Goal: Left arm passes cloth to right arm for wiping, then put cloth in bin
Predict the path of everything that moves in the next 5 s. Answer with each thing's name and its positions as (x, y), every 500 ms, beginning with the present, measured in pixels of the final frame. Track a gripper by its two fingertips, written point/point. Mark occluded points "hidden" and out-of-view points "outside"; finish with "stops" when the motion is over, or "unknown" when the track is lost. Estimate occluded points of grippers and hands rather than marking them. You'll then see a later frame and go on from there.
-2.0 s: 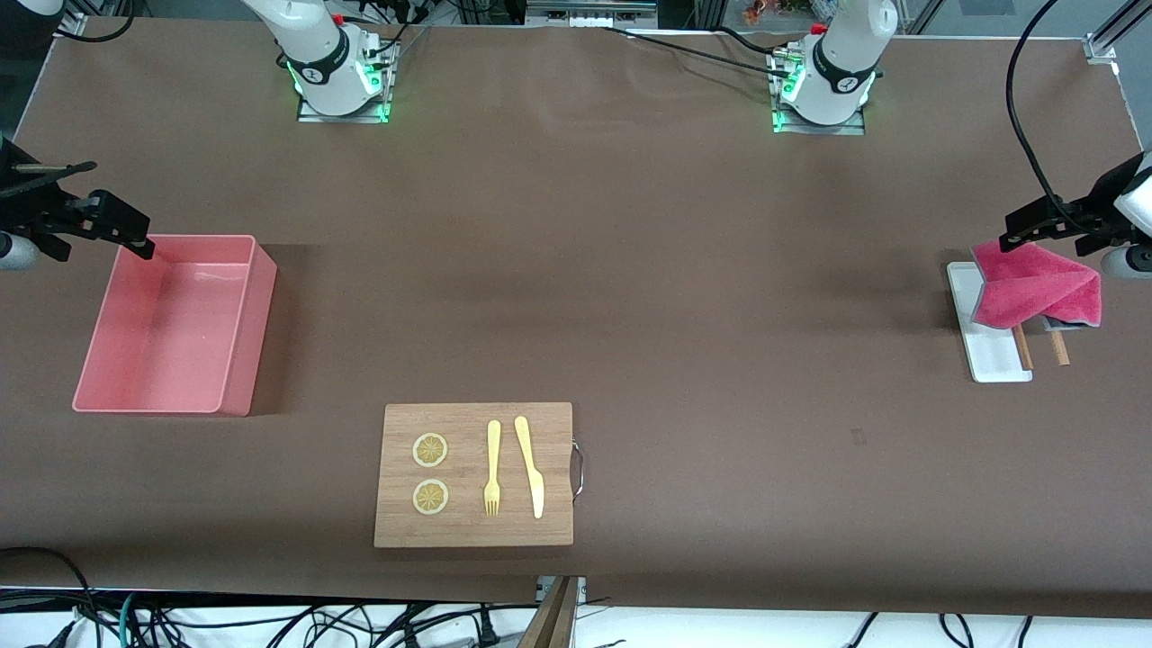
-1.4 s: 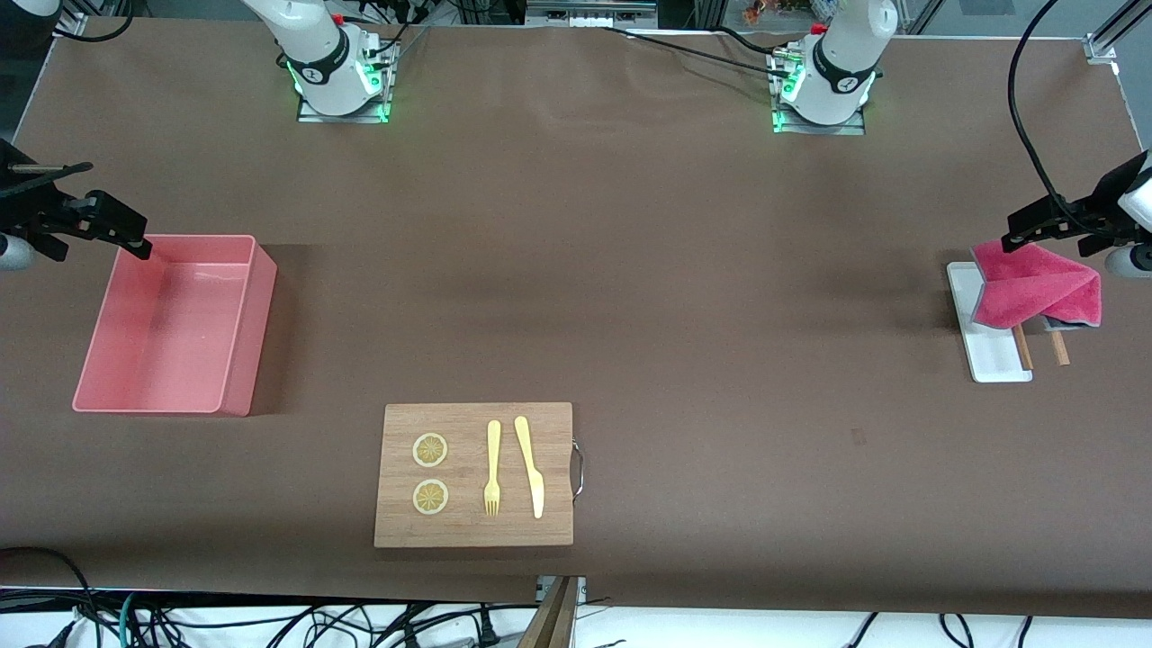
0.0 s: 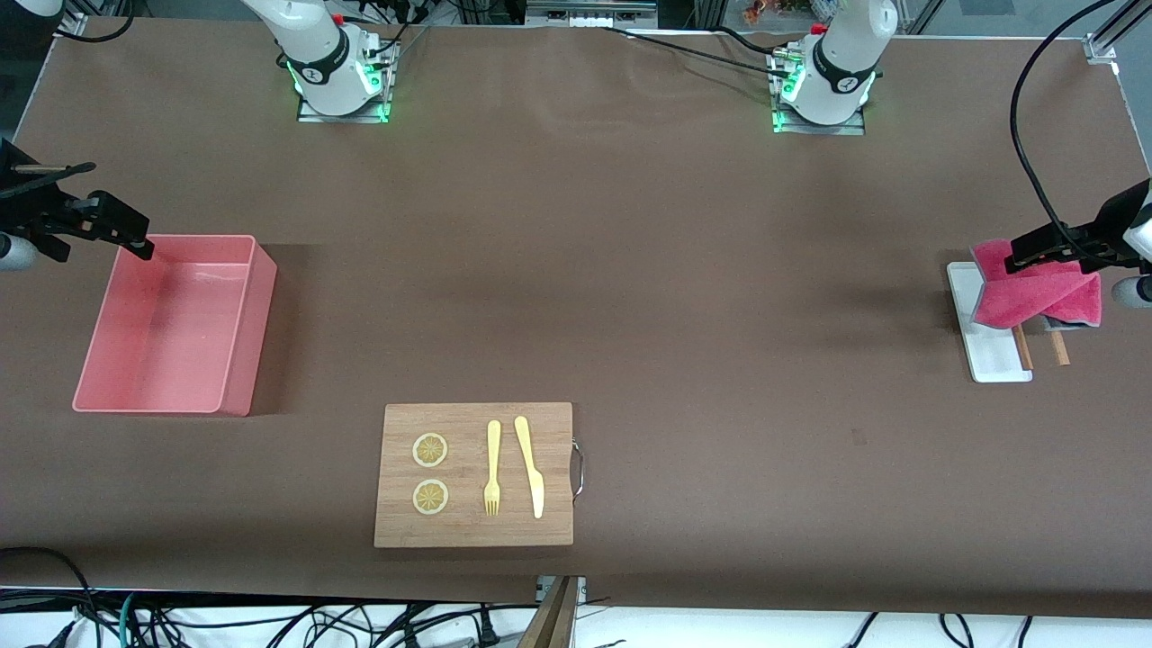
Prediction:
pink cloth: (1035, 286) (1035, 286) (1035, 286) (1035, 286) (1035, 286) (1034, 286) (1033, 286) (1033, 286) (1033, 286) (1011, 291) (952, 303)
robot's left gripper: (1010, 267)/(1080, 266) (1011, 267)/(1081, 266) (1023, 268)/(1088, 265) (1078, 268)/(1130, 267) (1054, 273)/(1100, 281) (1050, 263)/(1093, 286) (1061, 278)/(1100, 315) (1055, 270)/(1090, 305) (1059, 277)/(1073, 291) (1072, 280)/(1074, 281) (1005, 291)/(1006, 293)
robot's right gripper: (70, 255)/(147, 253) (71, 256)/(147, 254) (72, 257)/(148, 255) (73, 258)/(150, 256) (76, 260)/(152, 258) (80, 262)/(156, 260) (113, 275)/(182, 274) (160, 272)/(222, 281) (207, 275)/(265, 290) (264, 276)/(317, 298) (309, 284)/(352, 313)

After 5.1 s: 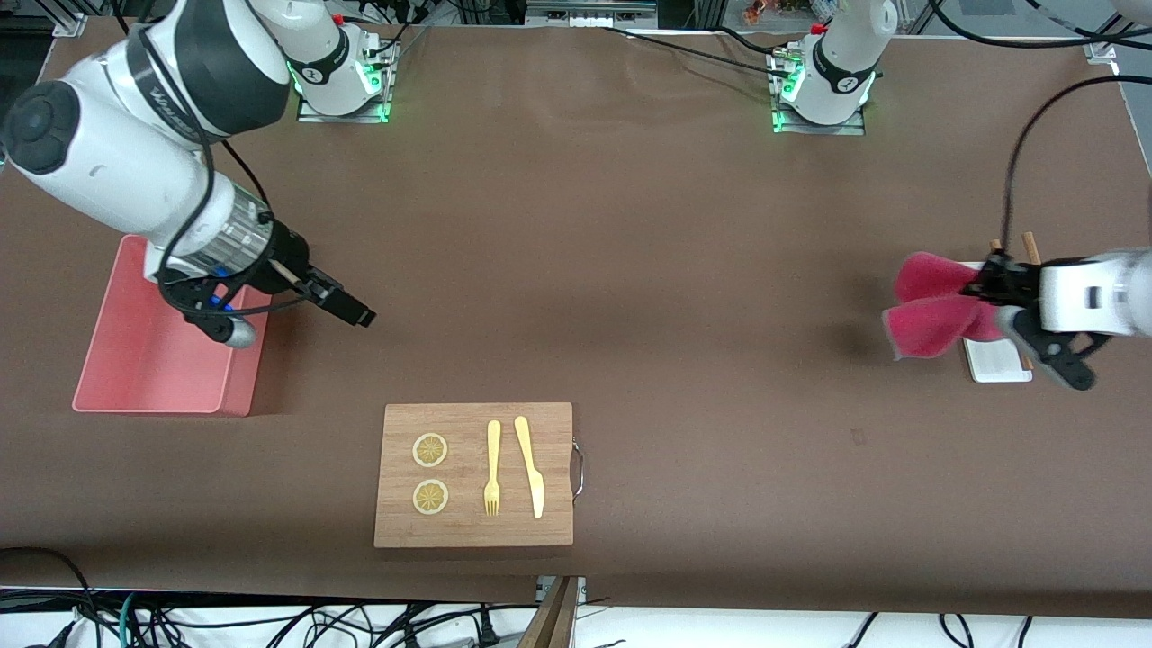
pink cloth: (938, 306) (716, 294) (558, 280) (543, 277) (534, 275) (528, 274) (529, 275) (521, 267) (514, 258) (529, 256) (495, 279)
robot's left gripper: (969, 290)/(971, 291) (732, 270)/(734, 271) (567, 250)/(569, 250) (515, 240)/(517, 240) (517, 243)/(518, 243) (521, 248)/(522, 249) (528, 254)/(530, 255) (577, 268)/(615, 271) (804, 315)/(845, 311) (880, 226)/(947, 224) (890, 239)/(956, 234)
robot's right gripper: (325, 289)/(366, 319) (395, 312)/(427, 345) (445, 312)/(475, 347) (461, 303)/(488, 341) (485, 288)/(512, 327) (513, 299)/(520, 308) (514, 305)/(514, 306) (508, 299)/(508, 300) (506, 277)/(506, 278) (536, 268)/(536, 268) (475, 306)/(475, 306)

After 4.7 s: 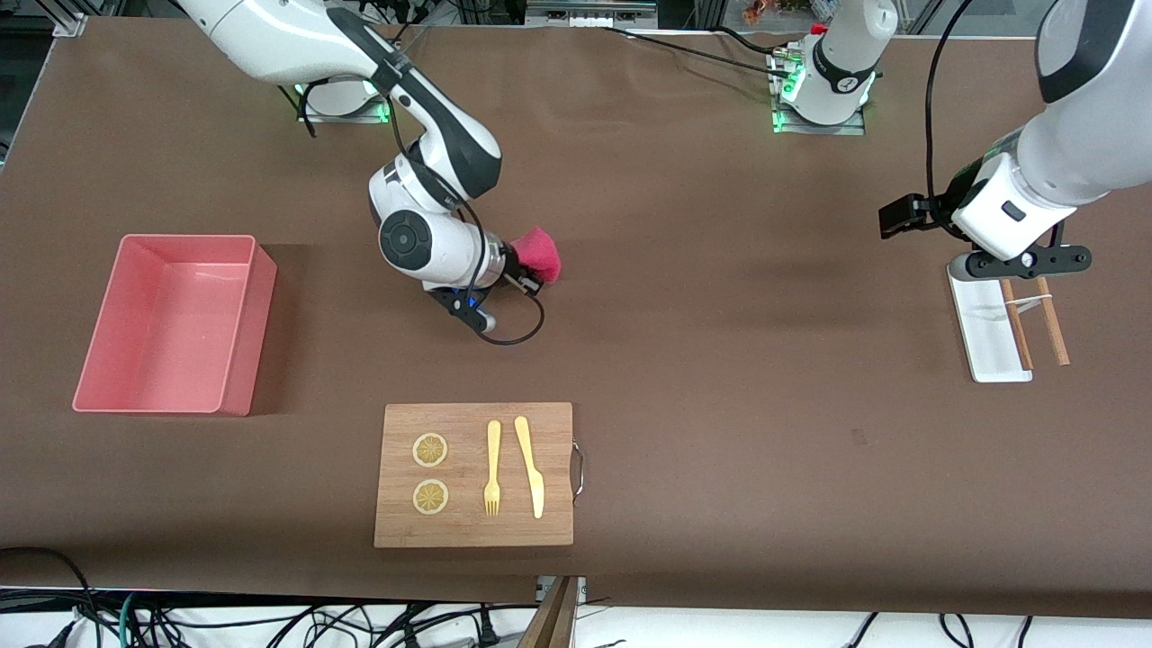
pink cloth: (535, 257) (473, 291) (399, 305) (357, 311) (386, 311) (466, 309) (522, 309) (489, 312) (414, 316) (339, 320) (203, 271)
robot's left gripper: (884, 230)/(951, 227) (905, 241)/(972, 235) (939, 242)/(1007, 236) (981, 249)/(1050, 240) (990, 249)/(1061, 241) (982, 256)/(1052, 248) stops
robot's right gripper: (530, 274)/(531, 274) (441, 322)/(441, 322) (364, 340)/(365, 340) (323, 344)/(324, 345) (378, 345)/(379, 345) (475, 335)/(476, 335) (532, 327)/(532, 327) (502, 343)/(503, 343) (398, 352)/(399, 353) (322, 348)/(323, 348) (192, 284)/(193, 284)

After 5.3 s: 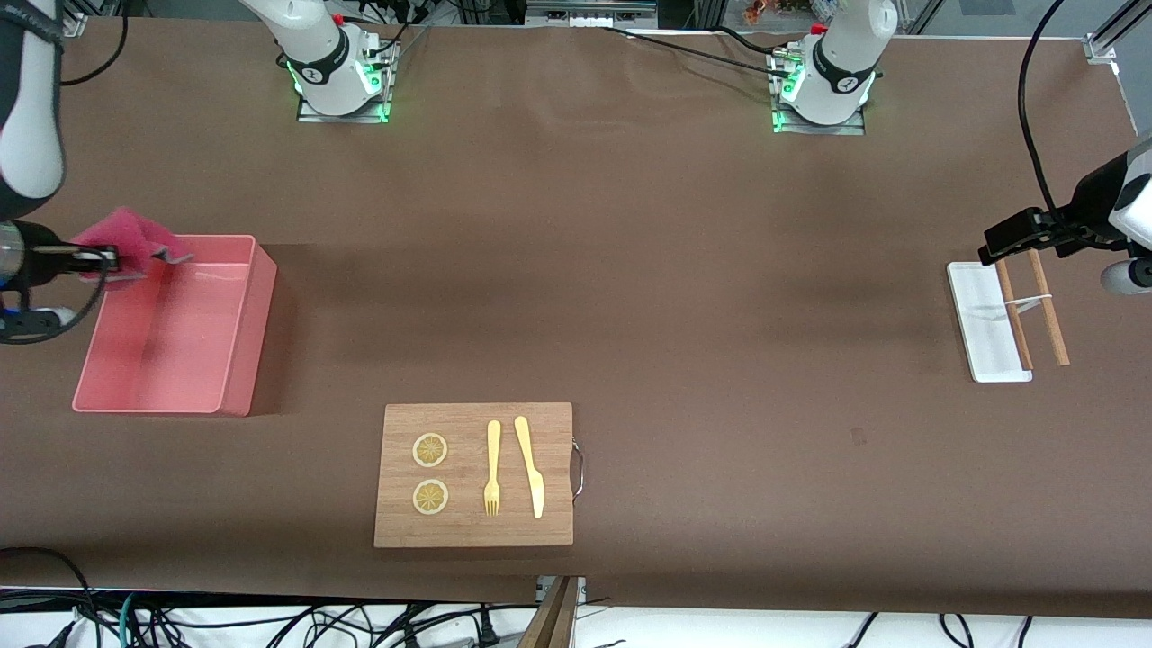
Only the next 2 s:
pink cloth: (130, 243) (114, 278) (182, 317) (194, 323) (203, 327)
robot's right gripper: (113, 264)/(114, 264) (106, 293)/(107, 293) (179, 336)/(179, 336) (168, 356)/(195, 354) (74, 296)/(137, 288)

